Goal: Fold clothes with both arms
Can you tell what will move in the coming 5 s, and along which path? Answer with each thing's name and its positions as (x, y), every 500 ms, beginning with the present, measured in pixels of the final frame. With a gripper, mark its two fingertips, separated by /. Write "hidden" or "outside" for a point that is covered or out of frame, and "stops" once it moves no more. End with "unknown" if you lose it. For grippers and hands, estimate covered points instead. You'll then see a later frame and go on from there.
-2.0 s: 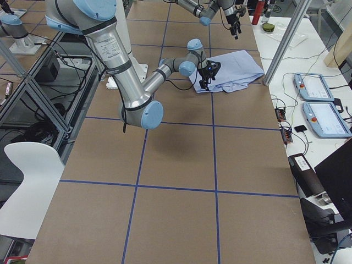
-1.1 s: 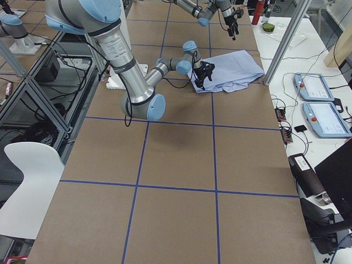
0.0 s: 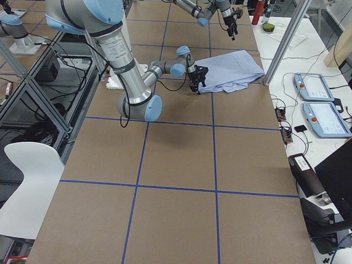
light blue shirt: (227, 71) (227, 71) (227, 71) (227, 71) (227, 71) (227, 71) (222, 72) (215, 74) (210, 75) stops
robot's left gripper: (236, 35)/(233, 41) (236, 35)/(233, 41) (236, 35)/(233, 41) (236, 35)/(233, 40) (237, 35)/(234, 40) (237, 35)/(234, 40) (233, 34)/(230, 38) (217, 33)/(213, 35) (191, 37)/(188, 38) (176, 51)/(175, 52) (167, 58)/(168, 59)
robot's right gripper: (205, 87)/(199, 94) (204, 88)/(200, 93) (203, 88)/(199, 93) (203, 88)/(200, 93) (203, 87)/(201, 91) (202, 87)/(201, 88) (200, 80)/(200, 80) (185, 69)/(185, 70) (180, 67)/(180, 68) stops

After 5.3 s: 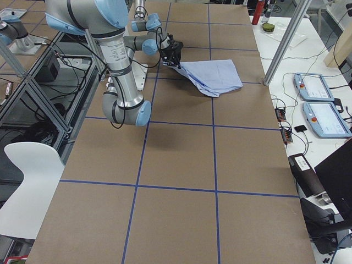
light blue shirt: (210, 75) (210, 75) (207, 75) (201, 74) (195, 74) (195, 74) (198, 74) (199, 75) stops
robot's left gripper: (165, 63)/(166, 63) (166, 64)/(167, 64) (167, 64)/(168, 64) (165, 56)/(165, 56) (161, 40)/(161, 40) (177, 42)/(177, 42) (200, 47)/(200, 47) (209, 53)/(209, 53) (210, 54)/(211, 56) (215, 41)/(212, 46) (219, 19)/(215, 26)
robot's right gripper: (180, 68)/(180, 69) (180, 68)/(180, 68) (180, 68)/(180, 69) (180, 68)/(180, 68) (172, 62)/(172, 63) (179, 63)/(179, 63) (200, 69)/(199, 69) (213, 72)/(213, 73) (217, 71)/(216, 74) (224, 63)/(220, 71) (224, 70)/(223, 80)

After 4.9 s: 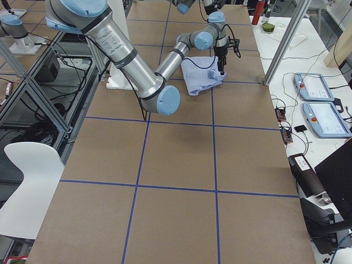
robot's left gripper: (218, 26)/(214, 32) outside/(218, 4) outside outside outside outside outside outside stops
robot's right gripper: (224, 66)/(222, 75) (222, 90)/(225, 102) (197, 138)/(202, 154) (174, 162)/(175, 181) (177, 166)/(175, 185) (175, 167)/(174, 187) (176, 166)/(174, 186) (170, 169)/(167, 189) stops

